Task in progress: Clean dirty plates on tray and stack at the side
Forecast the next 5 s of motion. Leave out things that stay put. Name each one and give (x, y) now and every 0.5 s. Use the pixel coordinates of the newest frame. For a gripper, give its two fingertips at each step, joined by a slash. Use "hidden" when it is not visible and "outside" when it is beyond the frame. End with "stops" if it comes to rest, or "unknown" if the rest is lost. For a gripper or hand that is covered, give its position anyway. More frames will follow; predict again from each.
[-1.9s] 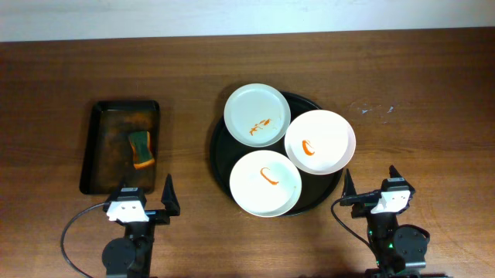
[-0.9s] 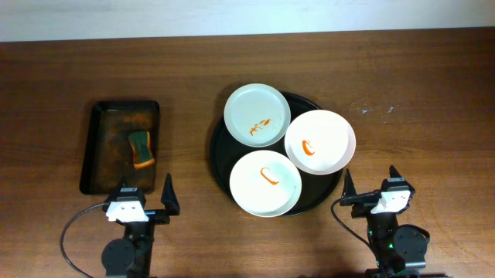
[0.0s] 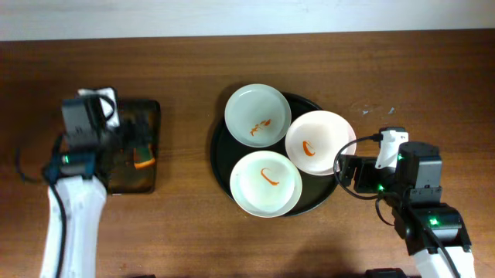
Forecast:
green and orange sponge: (142, 150) (142, 150) (132, 131) (222, 135) (274, 156) (283, 178) (265, 171) hidden (238, 156) (254, 179) hidden
robot's left gripper: (105, 132)/(146, 124) (133, 147)/(148, 143) (132, 132)/(132, 132) (201, 123)/(201, 123) (282, 163)/(282, 163) (281, 171)/(281, 171) (274, 174)/(274, 174) (230, 140)/(230, 140) (236, 152)/(236, 152) (254, 178)/(254, 178) (241, 167)/(241, 167)
robot's right gripper: (340, 157)/(378, 158) (340, 157)/(378, 158) (340, 157)/(378, 158) (324, 173)/(351, 175) (301, 190)/(311, 192) (294, 192)/(302, 194) (300, 194)/(301, 194) (301, 195)/(302, 195) (296, 193)/(306, 196) (299, 194)/(303, 195) (301, 198)/(301, 198)

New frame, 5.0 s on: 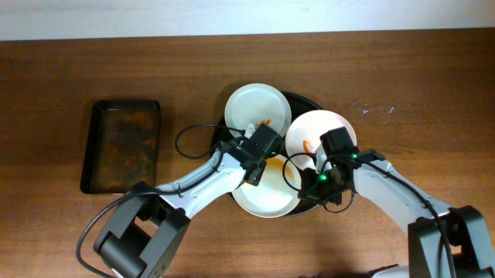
green and orange sponge: hidden (230, 129) hidden hidden hidden (186, 129) stops
cream white plate: (266, 185) (273, 188) (275, 191) (275, 192) (288, 174) (298, 146) (312, 126) (375, 122) (406, 128) (405, 136) (405, 136)
robot's left gripper: (241, 166)/(241, 166) (223, 143)/(223, 143) (207, 129)/(207, 129) (207, 129)/(207, 129) (207, 129)/(207, 129) (191, 127)/(191, 127) (186, 127)/(186, 127) stops
robot's right gripper: (301, 198)/(301, 198) (305, 201)/(305, 201) (317, 193)/(319, 194) (306, 195)/(318, 197) (314, 189)/(314, 189) (329, 145)/(329, 145) (321, 129)/(321, 129) (368, 117)/(368, 117) (450, 146)/(451, 146) (386, 126)/(401, 135) (349, 137)/(356, 138)

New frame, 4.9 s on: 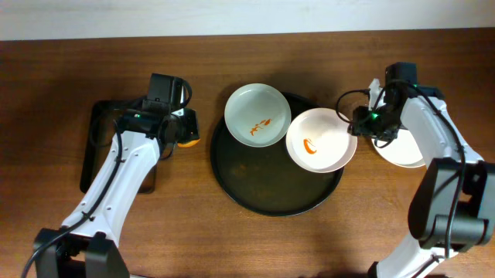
green and orange sponge: (188, 130) (188, 130) (238, 136) (275, 164) (290, 176) (278, 165) (274, 154) (269, 143) (270, 143) (273, 144) (272, 138)
pale pink plate: (321, 141) (319, 142) (299, 171) (296, 170) (290, 164) (283, 158) stops
pale grey-green plate: (257, 115) (254, 115) (254, 115) (254, 115) (251, 110) (245, 103) stops
robot's left gripper: (186, 128)/(186, 128) (186, 128)/(186, 128) (237, 135)/(237, 135) (300, 179)/(300, 179) (286, 174)/(286, 174) (277, 164)/(277, 164) (271, 163)/(271, 163) (267, 136)/(267, 136) (282, 138)/(282, 138) (260, 141)/(260, 141) (250, 111)/(250, 111)
robot's right gripper: (349, 131)/(364, 134) (350, 147)/(350, 148) (332, 174)/(332, 174) (327, 174)/(327, 174) (327, 173)/(327, 173) (316, 154)/(316, 154) (311, 160)/(312, 160) (312, 164)/(312, 164) stops

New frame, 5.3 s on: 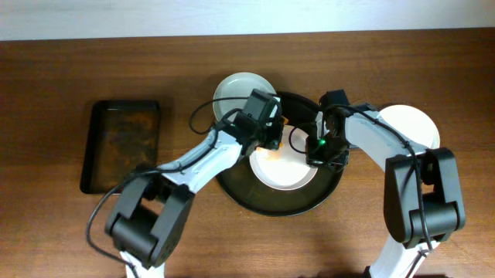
green and orange sponge: (272, 134) (269, 142) (267, 148) hidden hidden hidden hidden hidden hidden hidden hidden
pale pink plate: (284, 158) (284, 158) (285, 159) (291, 163) (301, 170) (306, 161) (314, 147) (329, 124) (386, 125) (453, 179) (461, 189)
robot's left gripper: (275, 132)/(275, 132) (272, 136)/(272, 136) (244, 132)/(244, 132) (212, 123)/(212, 123) stops
robot's right gripper: (312, 167)/(313, 167) (313, 167)/(313, 167) (313, 168)/(313, 168) (304, 165)/(316, 166) (325, 156)/(340, 158) (328, 172)/(333, 173) (345, 139)/(345, 139) (356, 123)/(356, 123) (412, 122)/(412, 122) (425, 137)/(442, 148) (461, 200)/(467, 222)

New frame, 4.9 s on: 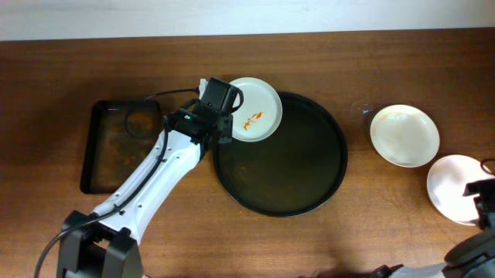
green and orange sponge: hidden hidden hidden hidden (201, 133) (234, 144) (266, 155) (270, 160) (262, 162) (243, 153) (220, 141)
cream white plate: (405, 136) (391, 124) hidden hidden hidden hidden hidden hidden hidden hidden hidden
pale pink plate: (462, 190) (450, 186) (422, 162) (396, 134) (376, 112) stops
pale grey-green plate: (249, 109) (249, 109) (249, 109) (249, 109) (250, 113) (256, 134) (261, 156) (263, 162) stops
robot's left gripper: (211, 125)/(211, 125) (211, 125)/(211, 125) (211, 125)/(211, 125) (211, 125)/(211, 125) (188, 128)/(188, 128) (196, 129)/(196, 129) (262, 150)/(262, 150) (275, 159)/(275, 159) (274, 171)/(274, 171) (230, 137)/(230, 137) (220, 139)/(220, 139)
robot's right gripper: (463, 196)/(470, 218) (448, 219)/(449, 219) (441, 141)/(441, 141) (395, 122)/(410, 132) (273, 101)/(294, 99) (287, 144)/(288, 144) (295, 162)/(295, 162) (296, 164)/(296, 164) (296, 164)/(296, 164) stops

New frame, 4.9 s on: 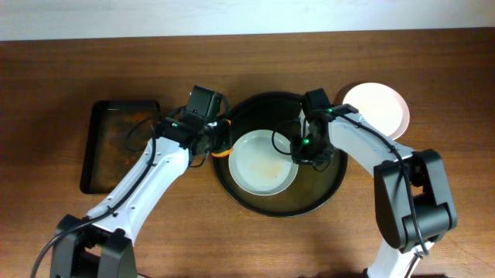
green and orange sponge: (222, 141) (213, 141) (204, 142) (203, 142) (203, 143) (203, 143) (203, 143) (203, 143) (242, 130) (262, 142) (265, 146)
pale grey-green plate: (263, 162) (265, 163) (268, 164) (269, 166) (270, 166) (277, 160) (321, 125) (340, 114) (369, 99) (367, 94) (365, 94)
robot's left gripper: (220, 138)/(220, 138) (220, 139)/(220, 139) (200, 137)/(200, 137) (200, 139)/(200, 139) (200, 140)/(200, 140) (200, 140)/(200, 140) (200, 140)/(200, 140) (200, 140)/(200, 140) (233, 129)/(233, 129) (266, 146)/(266, 146) (266, 147)/(266, 147)
robot's right gripper: (294, 162)/(301, 162) (332, 125)/(332, 125) (288, 180)/(295, 181) (287, 179)/(287, 179) (306, 164)/(314, 166) (299, 180)/(299, 180) (350, 123)/(350, 123) (377, 111)/(377, 111) (419, 111)/(419, 112) (389, 106)/(397, 113) (385, 128)/(385, 128)

